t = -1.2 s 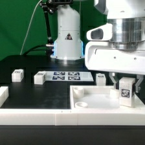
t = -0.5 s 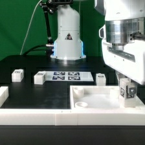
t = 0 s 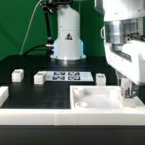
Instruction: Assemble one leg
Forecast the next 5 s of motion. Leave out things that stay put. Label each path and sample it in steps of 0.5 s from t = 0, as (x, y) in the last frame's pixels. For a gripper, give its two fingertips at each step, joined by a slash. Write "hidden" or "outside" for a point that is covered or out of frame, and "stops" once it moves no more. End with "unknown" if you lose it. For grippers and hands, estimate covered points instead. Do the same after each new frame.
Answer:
robot gripper: (121, 87)/(135, 97) (116, 88)/(144, 95) (112, 89)/(144, 92) (114, 90)/(140, 92) (116, 91)/(137, 92) (118, 89)/(135, 94) (120, 89)/(136, 95) (118, 89)/(140, 95) (117, 89)/(144, 96) (114, 90)/(144, 94) (112, 91)/(144, 92)

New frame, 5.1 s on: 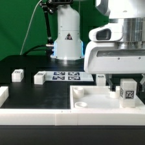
white tagged table leg: (128, 93) (126, 93) (126, 93) (127, 93) (128, 93) (128, 93) (128, 93) (128, 93) (128, 93) (122, 93) (118, 92)
white square tabletop: (101, 100) (100, 99) (101, 100) (101, 100) (101, 100) (101, 100) (101, 100) (101, 100) (101, 100) (97, 98) (95, 98)
robot gripper: (112, 91)/(144, 91) (116, 91)/(137, 92) (117, 90)/(136, 93) (121, 89)/(133, 94) (122, 88)/(134, 94) (119, 88)/(141, 95) (114, 89)/(144, 93) (115, 89)/(144, 91) (116, 89)/(141, 90) (111, 88)/(133, 91) (104, 86)/(129, 93)

